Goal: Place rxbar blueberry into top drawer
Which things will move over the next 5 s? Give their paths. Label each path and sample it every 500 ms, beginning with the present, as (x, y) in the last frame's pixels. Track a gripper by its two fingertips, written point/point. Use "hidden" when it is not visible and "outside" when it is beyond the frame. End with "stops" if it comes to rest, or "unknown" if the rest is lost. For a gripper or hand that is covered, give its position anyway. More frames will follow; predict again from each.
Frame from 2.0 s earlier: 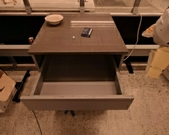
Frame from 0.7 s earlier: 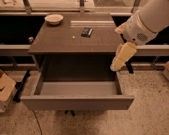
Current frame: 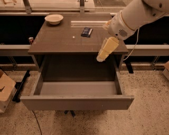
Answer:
robot gripper: (100, 61)/(98, 59) (92, 57)/(89, 54) (87, 51)/(85, 49) (87, 47)/(85, 44) (86, 44)/(85, 41) (85, 42)/(84, 39) (82, 41)/(81, 38) (80, 39)/(79, 36) (78, 37)/(78, 34) (77, 36)/(77, 33) (77, 36)/(77, 33)

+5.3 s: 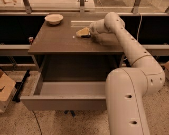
dark blue rxbar snack bar: (86, 33) (86, 33) (85, 33) (89, 32) (92, 31) (96, 35) (100, 52) (99, 68) (99, 77) (98, 82) (97, 83)
robot gripper: (77, 36)/(77, 32) (80, 34)/(80, 31) (80, 33)/(80, 31) (84, 33)/(84, 30) (88, 32)/(87, 29) (91, 36)/(90, 32) (94, 54)/(94, 49) (94, 69)/(94, 65) (94, 79)/(94, 74) (93, 83)/(93, 79) (92, 84)/(92, 80)

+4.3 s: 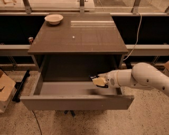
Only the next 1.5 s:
dark blue rxbar snack bar: (99, 82) (97, 83) (96, 84) (95, 84)
robot gripper: (94, 83)/(94, 79) (92, 84)/(92, 80) (91, 85)/(91, 81) (90, 85)/(90, 81)

